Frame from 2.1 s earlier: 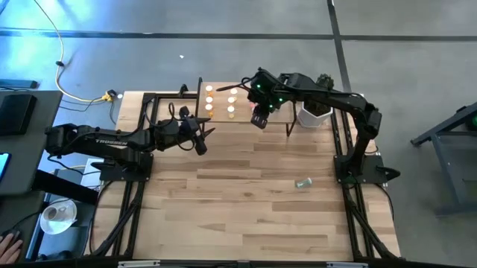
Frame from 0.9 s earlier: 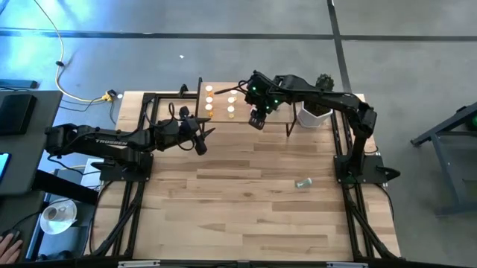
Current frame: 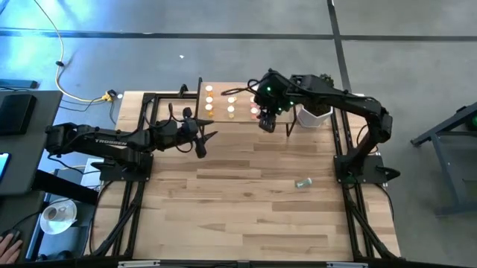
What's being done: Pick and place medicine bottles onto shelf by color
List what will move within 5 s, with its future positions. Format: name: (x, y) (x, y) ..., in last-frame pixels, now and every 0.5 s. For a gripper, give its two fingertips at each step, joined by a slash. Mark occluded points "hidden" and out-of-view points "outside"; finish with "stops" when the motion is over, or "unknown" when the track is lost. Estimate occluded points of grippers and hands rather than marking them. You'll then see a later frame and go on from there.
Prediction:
robot's left gripper: (214, 122)/(217, 131) (221, 127)/(224, 136) (247, 138)/(249, 149) (271, 164)/(272, 175) (285, 171)/(286, 185) (291, 172)/(292, 185) (276, 164)/(276, 176) (264, 172)/(263, 185) (247, 180)/(246, 193) (238, 179)/(239, 191) (236, 180)/(237, 192)
robot's right gripper: (257, 118)/(260, 110) (267, 133)/(270, 125) (287, 123)/(292, 116) (293, 123)/(298, 116) (293, 124)/(298, 117) (293, 124)/(298, 117) (299, 135)/(303, 128) (304, 164)/(307, 157) (302, 185)/(302, 177) stops

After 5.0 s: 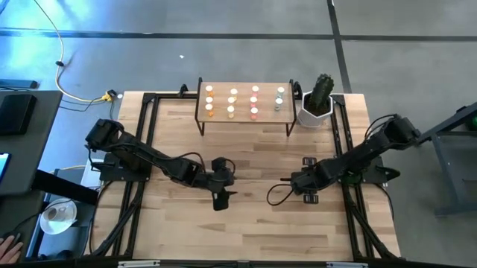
green medicine bottle: hidden hidden hidden hidden (265, 174) (262, 174) (259, 173) (259, 173) (258, 172) (258, 170) (259, 167)
robot's left gripper: (236, 180)/(237, 192) (238, 183)/(238, 196) (237, 190)/(237, 201) (251, 190)/(253, 193) (254, 184)/(257, 185) (254, 181)/(258, 182) (255, 178)/(259, 179) (256, 178)/(258, 179) (257, 178)/(258, 179) (257, 178)/(258, 178) (258, 173)/(259, 173)
robot's right gripper: (303, 187)/(303, 179) (303, 185)/(303, 180) (291, 188)/(291, 184) (266, 185)/(264, 182) (263, 176)/(262, 174) (259, 177)/(258, 174) (256, 176)/(255, 174) (254, 174)/(253, 172) (255, 174)/(253, 172) (255, 174)/(253, 172) (256, 171)/(254, 168)

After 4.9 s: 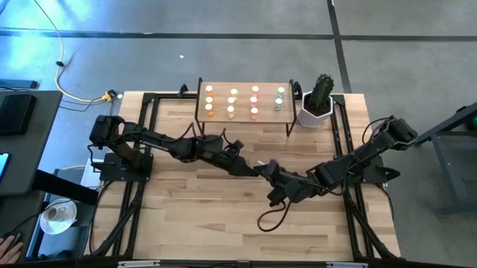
green medicine bottle: (259, 168) (260, 157) (259, 137) (259, 132) (260, 131) (261, 129) (261, 129) (261, 128) (262, 128) (262, 128) (267, 122)
robot's left gripper: (258, 174)/(259, 174) (259, 163)/(260, 164) (259, 141)/(260, 144) (259, 134)/(260, 138) (260, 133)/(261, 137) (262, 129)/(263, 134) stops
robot's right gripper: (256, 172)/(254, 169) (260, 165)/(258, 160) (259, 160)/(260, 153) (252, 131)/(256, 123) (261, 113)/(264, 103) (267, 127)/(266, 117) (261, 128)/(260, 119) (261, 130)/(260, 122) (259, 132)/(258, 125) (259, 131)/(259, 126) (261, 128)/(261, 122)

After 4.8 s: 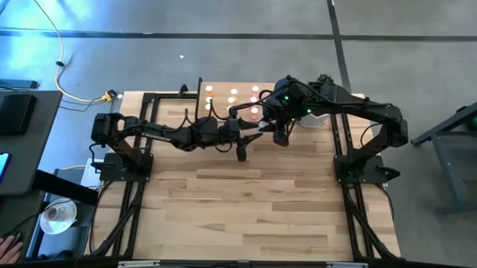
green medicine bottle: (262, 127) (273, 114) (280, 109) stops
robot's left gripper: (261, 126)/(263, 133) (257, 120)/(260, 130) (242, 114)/(245, 125) (229, 117)/(232, 127) (226, 120)/(230, 129) (227, 121)/(230, 131) (227, 121)/(230, 131) (225, 119)/(228, 129) (211, 116)/(213, 126) (208, 127)/(210, 136) (197, 136)/(198, 145)
robot's right gripper: (260, 130)/(259, 125) (267, 119)/(267, 113) (279, 109)/(280, 104) (277, 114)/(279, 110) (275, 115)/(276, 111) (277, 114)/(278, 110) (277, 115)/(280, 108) (277, 114)/(280, 107) (277, 108)/(281, 101) (274, 107)/(277, 100) (270, 116)/(271, 107)

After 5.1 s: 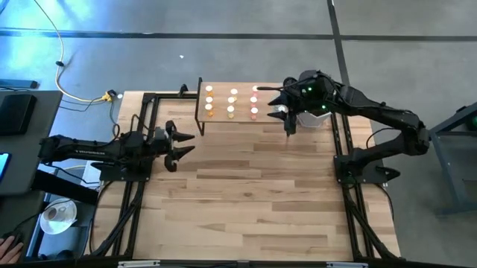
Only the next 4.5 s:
robot's left gripper: (196, 137)/(196, 147) (190, 140)/(190, 150) (189, 145)/(188, 154) stops
robot's right gripper: (268, 114)/(268, 105) (282, 104)/(282, 95) (293, 117)/(295, 109) (308, 127)/(310, 118) (303, 131)/(305, 124) (299, 140)/(299, 132) (297, 150)/(297, 142) stops

